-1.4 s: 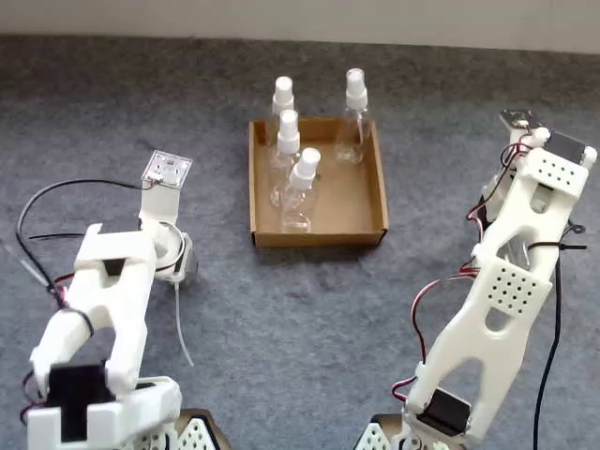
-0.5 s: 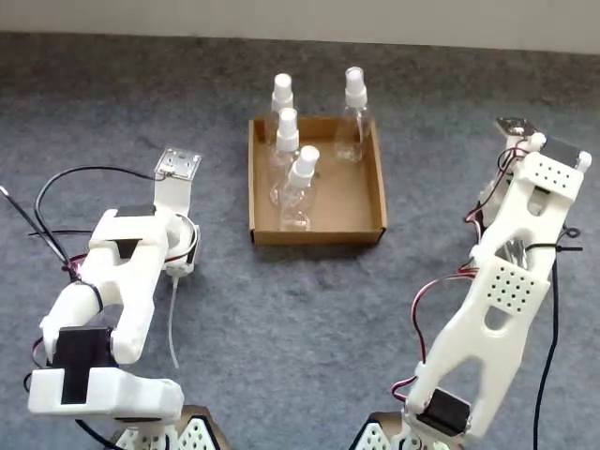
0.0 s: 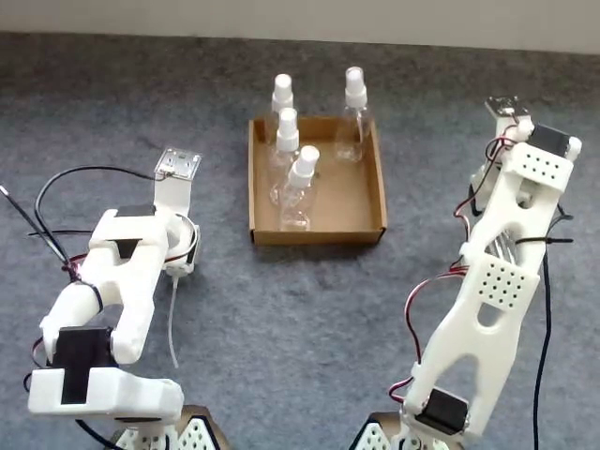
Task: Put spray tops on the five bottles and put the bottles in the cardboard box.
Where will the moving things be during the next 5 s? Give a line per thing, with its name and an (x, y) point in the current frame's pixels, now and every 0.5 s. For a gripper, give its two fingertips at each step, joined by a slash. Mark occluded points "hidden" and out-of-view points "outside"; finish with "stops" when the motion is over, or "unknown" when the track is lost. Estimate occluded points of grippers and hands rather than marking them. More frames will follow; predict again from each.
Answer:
white spray top with dip tube: (177, 280) (170, 250) (163, 220) (173, 179) (196, 164) (269, 110) (325, 111) (346, 108) (348, 98) (351, 127) (342, 172)
clear plastic bottle: (499, 233) (509, 204) (519, 174) (513, 139) (389, 198) (337, 245) (332, 250) stops
left gripper: (170, 264)/(186, 265) (162, 230)/(180, 231) (155, 197)/(173, 198) (170, 142)/(193, 143) (192, 116)/(229, 128) (261, 54)/(312, 73) (322, 57)/(367, 75) (349, 55)/(385, 71) (351, 43)/(388, 59) (351, 79)/(389, 96) (334, 122)/(376, 146)
right gripper: (480, 212)/(512, 221) (491, 179)/(524, 189) (502, 147)/(536, 157) (498, 107)/(536, 116) (363, 191)/(406, 183) (307, 236)/(350, 218) (302, 237)/(344, 218) stops

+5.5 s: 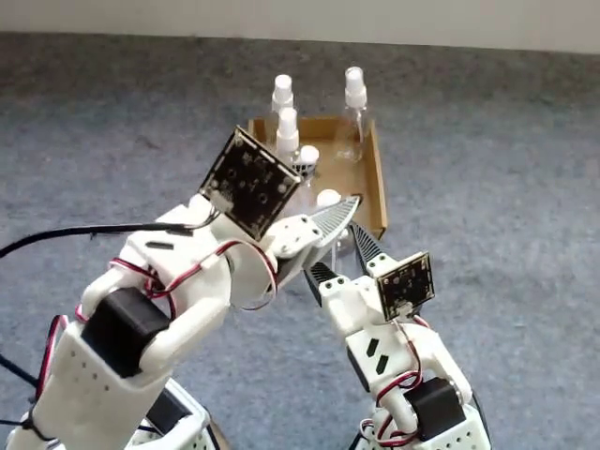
white spray top with dip tube: (329, 218) (329, 221) (328, 223) (329, 211) (337, 195) (354, 172) (371, 148) (376, 135) (369, 138) (371, 141) (389, 128)
clear plastic bottle: (332, 248) (332, 250) (332, 251) (333, 250) (339, 240) (353, 215) (366, 190) (370, 175) (364, 176) (365, 178) (367, 168)
left gripper: (312, 164)/(360, 196) (305, 153)/(354, 183) (298, 143)/(348, 170) (296, 134)/(343, 159) (279, 138)/(322, 160) (242, 163)/(276, 177) (205, 188)/(230, 195) (183, 202)/(202, 205) (182, 202)/(201, 205) stops
right gripper: (302, 236)/(346, 218) (301, 237)/(345, 219) (300, 237)/(343, 219) (299, 237)/(347, 214) (306, 224)/(355, 201) (324, 193)/(370, 180) (343, 162)/(384, 158) (349, 144)/(388, 145) (343, 147)/(383, 145) (344, 151)/(385, 148) (344, 150)/(397, 147)

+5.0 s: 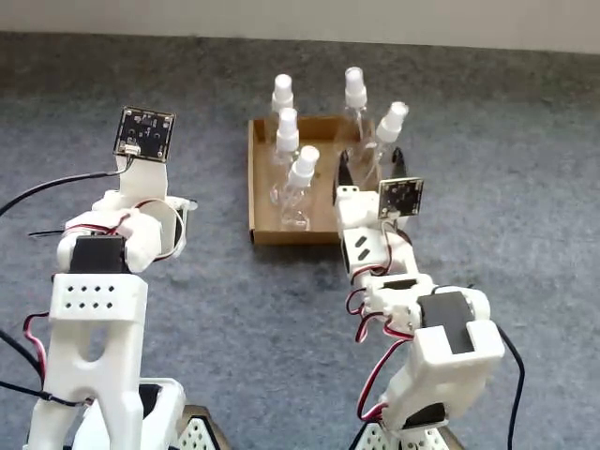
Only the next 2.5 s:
white spray top with dip tube: (389, 128) (387, 142) stops
clear plastic bottle: (367, 168) (338, 172) stops
clear bottle with white spray top: (352, 117) (342, 112) stops
left gripper: (179, 202)/(196, 204) (179, 202)/(196, 204) (179, 201)/(196, 203) (180, 218)/(197, 220) (182, 262)/(200, 264) (184, 306)/(202, 307)
right gripper: (344, 150)/(397, 147) (343, 151)/(399, 145) (371, 134)/(398, 131) (387, 145)/(396, 144) (384, 198)/(393, 198) (382, 251)/(389, 251)

